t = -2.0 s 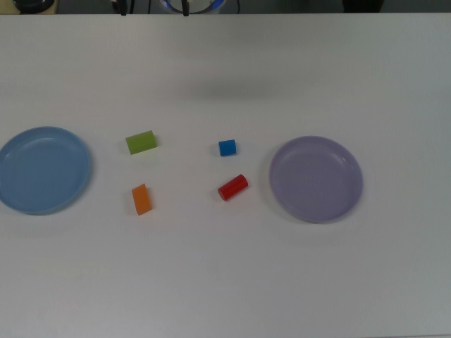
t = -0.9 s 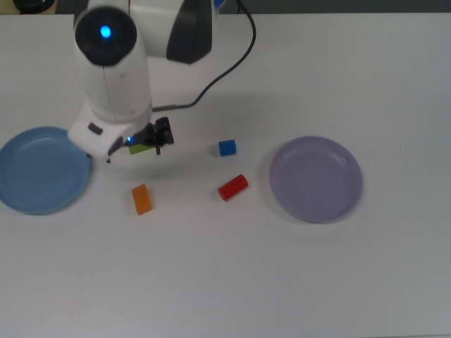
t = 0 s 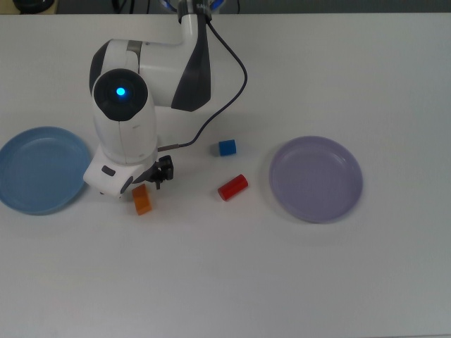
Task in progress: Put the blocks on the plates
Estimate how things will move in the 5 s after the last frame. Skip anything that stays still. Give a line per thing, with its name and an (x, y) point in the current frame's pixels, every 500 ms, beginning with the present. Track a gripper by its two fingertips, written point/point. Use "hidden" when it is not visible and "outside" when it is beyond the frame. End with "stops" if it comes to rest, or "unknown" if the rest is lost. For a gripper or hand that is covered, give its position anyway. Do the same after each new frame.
orange block: (142, 199) (140, 201) (115, 192) (42, 159) (47, 161) stops
gripper: (119, 193)/(155, 186) (128, 198)/(148, 194) (111, 190)/(127, 187) (30, 150)/(47, 150) (43, 153)/(58, 153) (34, 153)/(70, 152) (89, 119)/(127, 138) (115, 113)/(148, 137) (119, 126)/(160, 127) (124, 148)/(160, 144) (118, 146)/(146, 144)

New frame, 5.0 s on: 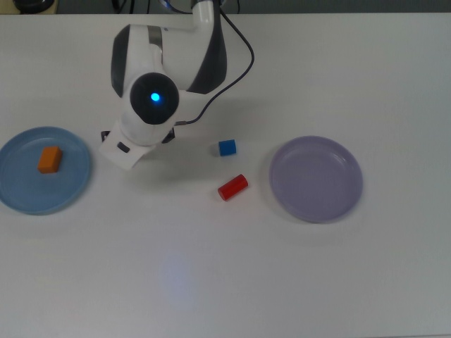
green block: hidden (62, 160) (50, 182) (48, 191) stops
gripper: (120, 147)/(148, 144) (51, 158)/(83, 161) (39, 190)/(70, 195) (24, 184)/(65, 191) (80, 196)/(125, 197) (158, 188)/(202, 181) (185, 177)/(229, 172) (197, 166)/(238, 160) (202, 183)/(237, 166) (221, 195)/(254, 175) (222, 198)/(246, 185)

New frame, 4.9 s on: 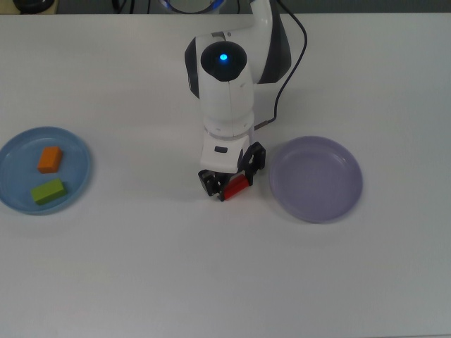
red cylinder block: (235, 187) (237, 192) (302, 180) (319, 180) (327, 179) stops
blue cube: hidden hidden (227, 148) (227, 148) (227, 148) (227, 148) (227, 148) (230, 149) (243, 154) (273, 160) (302, 167)
gripper: (221, 198)/(248, 183) (223, 202)/(249, 191) (285, 189)/(312, 179) (306, 182)/(335, 170) (290, 173)/(328, 159) (231, 130)/(271, 121) (209, 132)/(247, 126) (210, 149)/(244, 143) (220, 154)/(236, 151) (274, 160)/(291, 156) (293, 173)/(310, 169)

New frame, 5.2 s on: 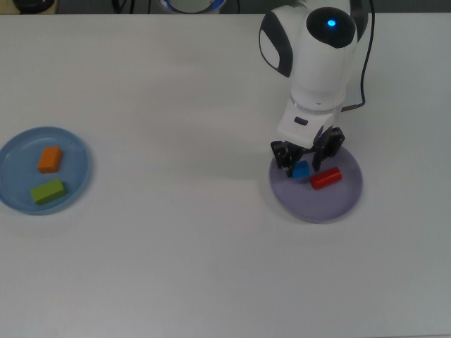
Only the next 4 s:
blue cube: (300, 170) (288, 190) stops
gripper: (290, 173)/(314, 168) (281, 173)/(320, 164) (227, 112)/(272, 112) (156, 41)/(207, 48) (128, 18)/(180, 22) (129, 28)/(181, 32) (128, 34)/(180, 38) (123, 33)/(176, 39) (125, 35)/(177, 40)

